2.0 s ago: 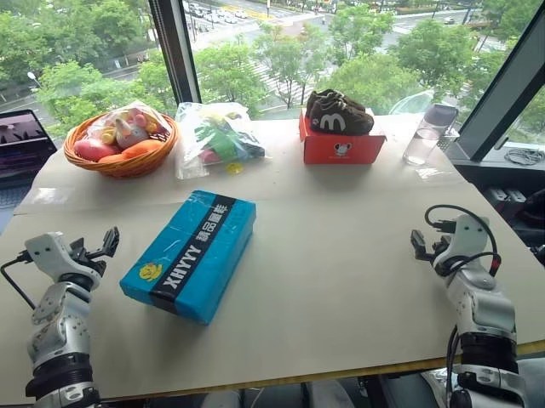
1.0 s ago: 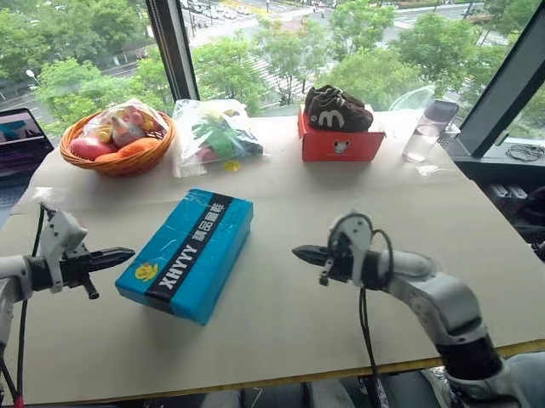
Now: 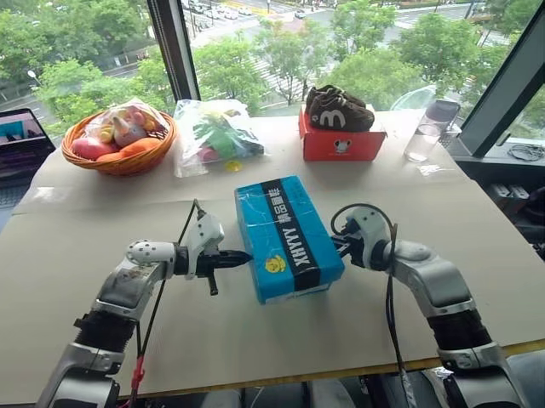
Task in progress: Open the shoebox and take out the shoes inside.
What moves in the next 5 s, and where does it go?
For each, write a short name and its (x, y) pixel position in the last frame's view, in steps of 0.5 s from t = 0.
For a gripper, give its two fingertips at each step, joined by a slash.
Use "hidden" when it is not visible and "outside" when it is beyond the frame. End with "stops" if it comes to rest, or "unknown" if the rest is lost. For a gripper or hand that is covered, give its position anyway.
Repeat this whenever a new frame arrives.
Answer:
blue shoebox: (287, 240) (280, 240) (273, 237) (265, 235) (256, 229) (234, 241) (229, 244) stops
left gripper: (252, 258)/(250, 256) (228, 253)/(227, 250) (188, 258)/(187, 255) (174, 259)/(172, 256) (166, 256)/(165, 253) (119, 220)/(116, 215) (156, 221)/(154, 217) (176, 223)/(175, 220) (187, 231)/(185, 228) (196, 236)/(194, 232) (203, 237)/(201, 234)
right gripper: (318, 246)/(320, 242) (307, 244)/(309, 241) (300, 230)/(301, 227) (293, 221)/(295, 218) (270, 203)/(272, 200) (196, 181)/(198, 178) (227, 182)/(230, 180) (252, 198)/(258, 191) (256, 213)/(268, 198) (256, 227)/(274, 196) (251, 236)/(259, 197)

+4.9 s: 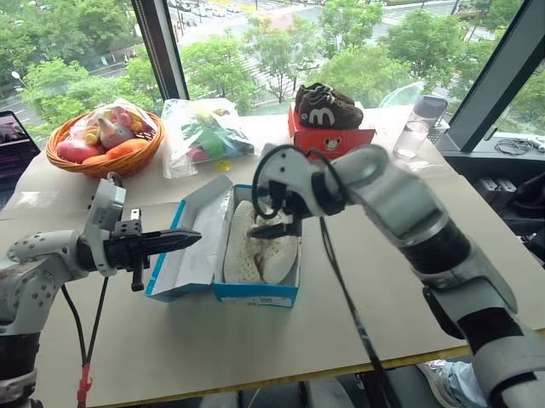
blue shoebox: (229, 244) (229, 244) (231, 243) (233, 242) (227, 245) (222, 233) (221, 225) stops
white child's shoe: (276, 243) (276, 243) (277, 243) (278, 243) (273, 246) (261, 227) (254, 196) (286, 155) (344, 162) (378, 188) (386, 201)
white child's shoe: (241, 244) (241, 244) (242, 243) (244, 242) (238, 245) (227, 232) (232, 227) (236, 226) stops
left gripper: (202, 236)/(200, 234) (208, 241)/(206, 237) (208, 241)/(206, 237) (208, 241)/(206, 237) (207, 239)/(206, 235) (207, 237)/(205, 235) (206, 237)/(205, 234) (207, 234)/(205, 231) (204, 213)/(203, 210) (202, 210)/(200, 206) (201, 209)/(199, 206)
right gripper: (250, 234)/(258, 192) (259, 247)/(261, 218) (261, 243)/(263, 225) (262, 239)/(264, 232) (257, 237)/(258, 230) (249, 211)/(252, 206) (252, 175)/(255, 171) (291, 132)/(295, 129) (351, 145)/(355, 142) (384, 171)/(395, 166) (392, 185)/(414, 178)

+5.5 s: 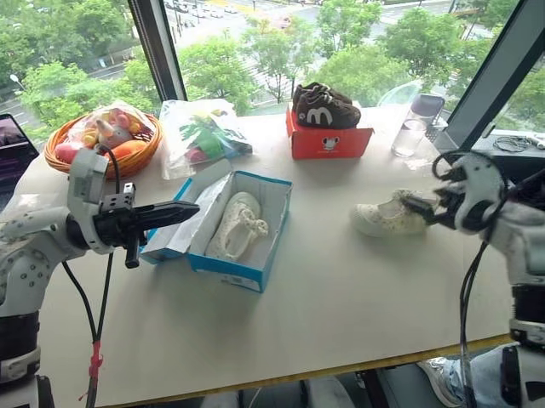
white child's shoe: (237, 226) (237, 226) (237, 226) (237, 226) (237, 226) (237, 226) (234, 226) (235, 228) (224, 196) (298, 192) (372, 188)
left gripper: (200, 208)/(198, 205) (182, 205)/(180, 201) (170, 213)/(168, 210) (195, 250)/(193, 246) (214, 281)/(211, 278) (223, 283)/(221, 280) (216, 287)/(214, 284) (216, 287)/(214, 284) (216, 286)/(214, 283) (222, 282)/(220, 279) (228, 278)/(226, 275)
right gripper: (400, 200)/(433, 190) (317, 205)/(339, 184) (255, 231)/(269, 203) (247, 231)/(261, 204) (240, 232)/(255, 206) (238, 235)/(253, 210) (241, 228)/(251, 213) (242, 218)/(245, 214) (232, 167)/(235, 163) (309, 167)/(312, 163) (386, 167)/(389, 163)

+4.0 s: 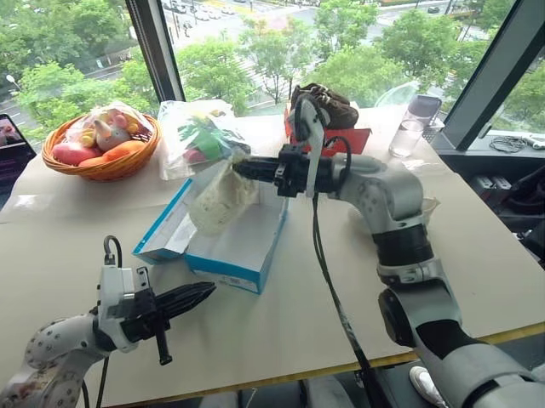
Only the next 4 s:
white child's shoe: (224, 196) (298, 192) (372, 188) (407, 208) (429, 228) (440, 254) stops
left gripper: (216, 286)/(214, 283) (222, 282)/(220, 279) (228, 278)/(226, 275) (232, 277)/(229, 274) (235, 279)/(232, 276) (236, 280)/(233, 277) (235, 280)/(233, 277) (215, 267)/(212, 264) (140, 215)/(135, 217)
right gripper: (232, 167)/(235, 163) (309, 167)/(312, 163) (386, 167)/(389, 163) (426, 200)/(429, 197) (450, 218)/(454, 215) (455, 240)/(463, 232) (437, 233)/(465, 210) (412, 199)/(447, 186) (362, 208)/(394, 202)

